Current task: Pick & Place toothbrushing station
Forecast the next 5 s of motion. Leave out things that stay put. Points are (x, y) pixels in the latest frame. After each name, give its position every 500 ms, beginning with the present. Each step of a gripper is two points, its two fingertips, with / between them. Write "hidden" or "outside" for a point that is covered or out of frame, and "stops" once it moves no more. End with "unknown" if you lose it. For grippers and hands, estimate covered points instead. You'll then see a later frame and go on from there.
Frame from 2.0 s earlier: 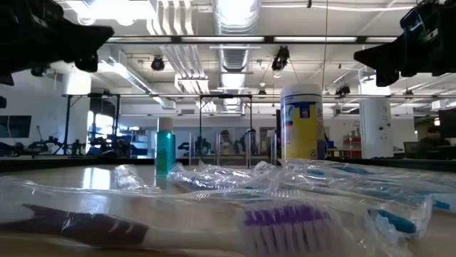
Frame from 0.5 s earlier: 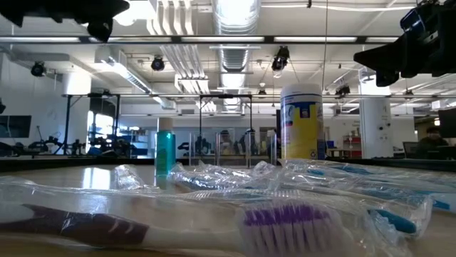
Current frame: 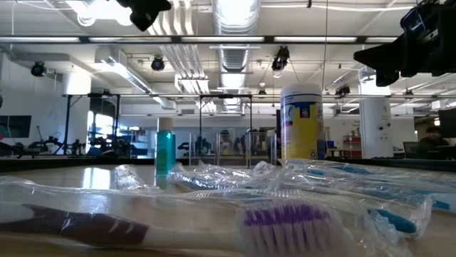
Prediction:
small teal mouthwash bottle: (165, 147) (165, 147) (165, 147) (165, 147) (165, 147) (165, 147) (166, 147) (164, 120) (157, 66) (137, 48) (135, 55)
robot's left gripper: (170, 9)/(170, 9) (182, 32)/(181, 31) (190, 72)/(181, 66) (182, 99)/(165, 93) (175, 120)/(157, 117) (178, 126)/(160, 125) (175, 126)/(166, 126) (176, 94)/(168, 93) (153, 38)/(146, 32) (126, 28)/(119, 21) (126, 44)/(121, 36)

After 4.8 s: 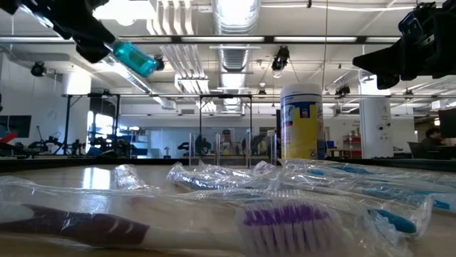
small teal mouthwash bottle: (130, 56) (142, 52) (140, 61) (173, 67) (206, 73) (221, 90) (225, 114) (229, 138) (227, 145) stops
robot's left gripper: (120, 44)/(116, 37) (127, 45)/(122, 37) (125, 52)/(120, 44) (151, 23)/(150, 18) (202, 44)/(201, 42) (226, 90)/(223, 90) (228, 106)/(226, 107) (231, 123)/(228, 123) (227, 133)/(224, 134) stops

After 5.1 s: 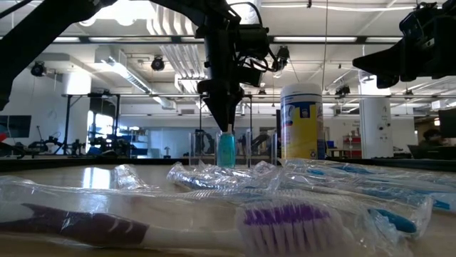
robot's left gripper: (229, 131)/(224, 133) (230, 131)/(225, 133) (231, 126)/(226, 128) (196, 70)/(190, 63) outside outside (89, 7)/(85, 3) outside outside outside outside

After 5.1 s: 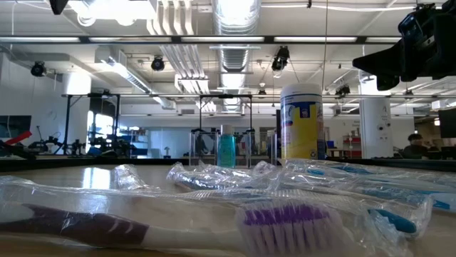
small teal mouthwash bottle: hidden hidden hidden hidden hidden hidden hidden hidden (4, 81) (65, 25) (105, 5)
robot's left gripper: outside (10, 53)/outside outside outside outside outside outside outside (12, 36)/outside outside outside

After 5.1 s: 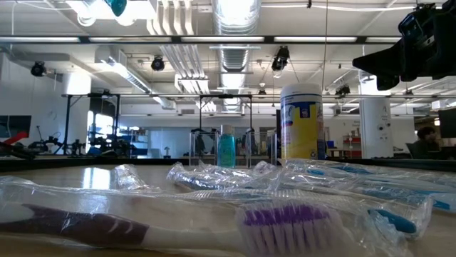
small teal mouthwash bottle: (113, 1) (124, 4) (144, 9) (200, 32) (245, 60) (236, 90) (226, 105) (223, 116) (223, 130) (224, 142) (224, 145)
robot's left gripper: outside outside outside (191, 24)/(192, 18) (239, 46)/(241, 42) (224, 82)/(226, 80) (220, 91)/(222, 89) (220, 101)/(222, 100) (220, 116)/(222, 115) (222, 133)/(224, 132) (221, 134)/(223, 134)

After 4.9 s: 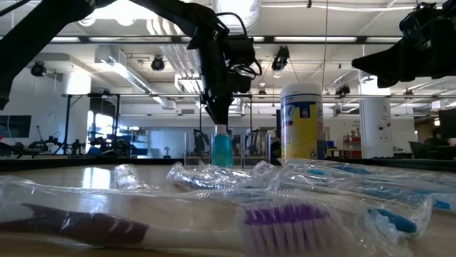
robot's left gripper: (222, 134)/(223, 134) (220, 134)/(221, 134) (220, 134)/(222, 135) (213, 98)/(214, 97) outside (165, 59)/(165, 59) (192, 114)/(191, 114) (205, 127)/(204, 128) (200, 141)/(199, 142) (196, 145)/(196, 145) (197, 144)/(195, 145)

